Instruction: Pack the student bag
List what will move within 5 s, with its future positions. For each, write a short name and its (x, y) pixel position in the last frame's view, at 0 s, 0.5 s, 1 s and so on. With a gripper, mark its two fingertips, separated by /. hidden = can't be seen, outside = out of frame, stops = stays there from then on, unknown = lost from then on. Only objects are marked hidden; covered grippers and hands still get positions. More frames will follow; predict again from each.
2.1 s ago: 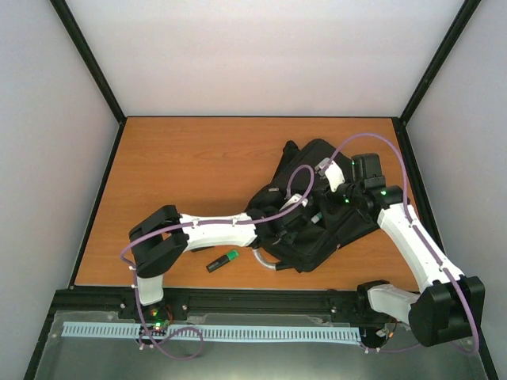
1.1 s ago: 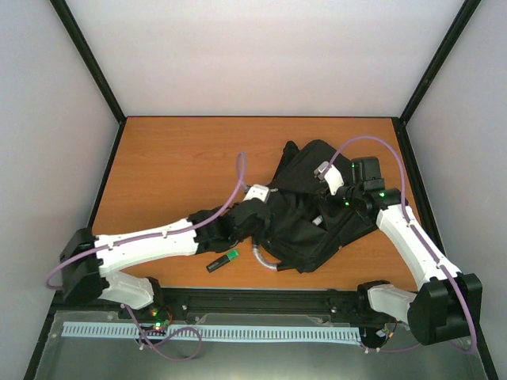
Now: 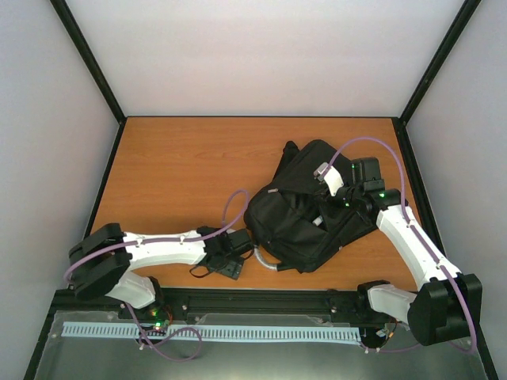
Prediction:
robot's left gripper: (211, 259)/(235, 269) (228, 264)/(243, 271) (228, 265)/(244, 270) (223, 270)/(232, 273) (224, 269)/(231, 271) (258, 239)/(265, 243) (288, 228)/(294, 232) (301, 223)/(306, 228) (297, 218)/(309, 228) (282, 220)/(292, 226) (284, 234)/(284, 234)

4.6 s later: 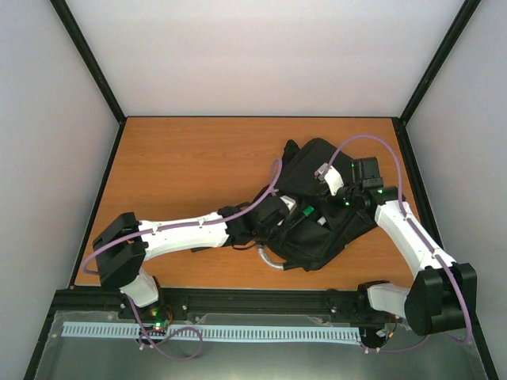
green-capped black highlighter: (301, 217) (302, 215) hidden hidden (318, 211) stops
robot's left gripper: (284, 228)/(287, 230) (284, 236)/(284, 236) (295, 217)/(295, 217) (309, 213)/(309, 213) (313, 215)/(313, 215) (280, 219)/(285, 221) (219, 224)/(243, 227) (187, 239)/(217, 236) (196, 241)/(225, 239) (202, 241)/(229, 242) (207, 246)/(229, 248)

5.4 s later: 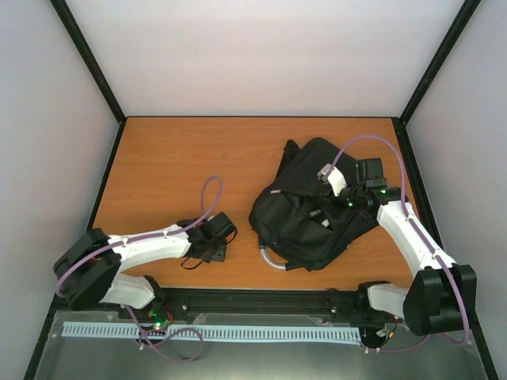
pink-capped black highlighter: hidden hidden (246, 219) (269, 217) (298, 213) (301, 213) (303, 213) (305, 214) (315, 211) stops
robot's left gripper: (208, 251)/(222, 253) (210, 253)/(217, 254) (234, 231)/(241, 232) (273, 222)/(279, 225) (293, 215)/(298, 219) (300, 209)/(306, 213) (283, 211)/(293, 218) (285, 226)/(288, 228) (306, 209)/(310, 211) (304, 209)/(311, 212) (247, 218)/(268, 224)

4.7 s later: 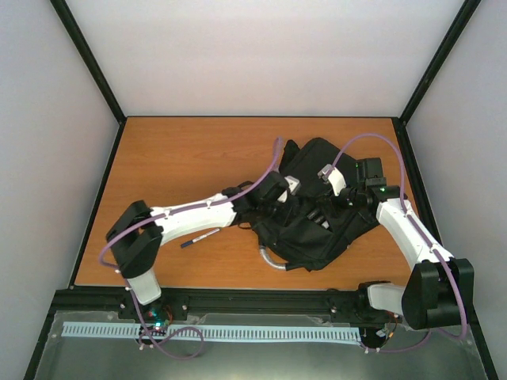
blue-capped white pen: (200, 237) (200, 237) (200, 237) hidden (201, 237) (206, 231) (214, 227) (250, 209) (288, 228) (300, 216) (298, 223)
robot's left gripper: (286, 208)/(298, 215) (222, 222)/(242, 219) (227, 225)/(240, 219) (196, 243)/(212, 229) (192, 247)/(203, 234) (202, 234)/(207, 229) (213, 227)/(215, 226) (250, 208)/(252, 207) (290, 228)/(292, 229) (304, 213)/(307, 214) (285, 215)/(294, 220)

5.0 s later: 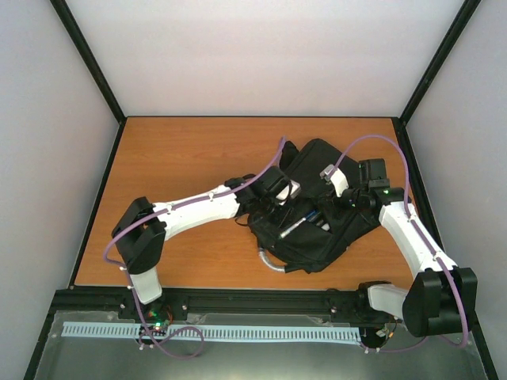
black backpack: (312, 207) (312, 207) (312, 207) (314, 206) (319, 203) (322, 201) (327, 200) (321, 205) stops
green-capped black highlighter: (322, 221) (322, 221) (322, 221) (322, 220) (327, 218) (330, 215) hidden hidden (328, 220) hidden hidden
pink-capped black highlighter: (317, 215) (317, 215) (317, 215) (318, 215) (322, 212) (326, 208) hidden hidden (322, 215) hidden hidden
blue-capped white pen: (298, 224) (299, 222) (300, 219) (302, 213) (316, 204) (322, 202) (327, 202) hidden (320, 209) hidden hidden
robot's left gripper: (283, 216)/(292, 221) (278, 224)/(286, 231) (277, 234)/(282, 240) (288, 222)/(289, 223) (305, 213)/(306, 214) (316, 218)/(317, 219) (323, 212)/(327, 215) (317, 199)/(332, 208) (260, 194)/(281, 202) (261, 216)/(269, 218) (273, 216)/(273, 216)
robot's right gripper: (316, 200)/(316, 200) (316, 200)/(316, 200) (315, 201)/(315, 201) (316, 201)/(316, 201) (320, 198)/(320, 198) (324, 193)/(324, 193) (329, 189)/(329, 189) (324, 195)/(324, 195) (322, 200)/(323, 199) (310, 217)/(322, 202) (309, 221)/(323, 200)

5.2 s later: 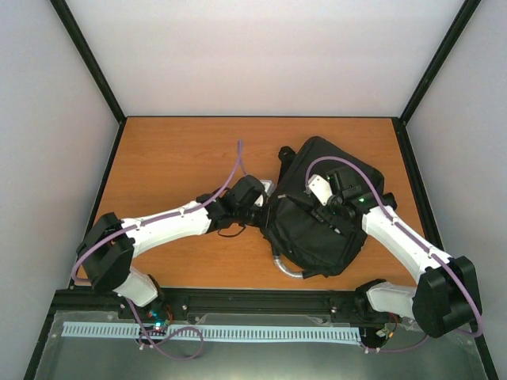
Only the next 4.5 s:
black backpack: (322, 207) (318, 213) (313, 217) (313, 217) (303, 216) (293, 215) (286, 213) stops
robot's left gripper: (275, 218)/(275, 218) (266, 230)/(266, 231) (255, 229)/(268, 230) (259, 190)/(273, 189) (274, 193)/(276, 193) (254, 216)/(254, 216) (230, 229)/(244, 224) (235, 241)/(249, 234) (242, 238)/(255, 231) (245, 237)/(257, 230)
robot's right gripper: (316, 211)/(331, 194) (308, 226)/(318, 205) (293, 212)/(298, 200) (317, 199)/(328, 189) (345, 219)/(361, 210) (317, 193)/(328, 184) (309, 168)/(324, 157) (289, 230)/(296, 213) (279, 251)/(281, 231) (271, 256)/(271, 236)

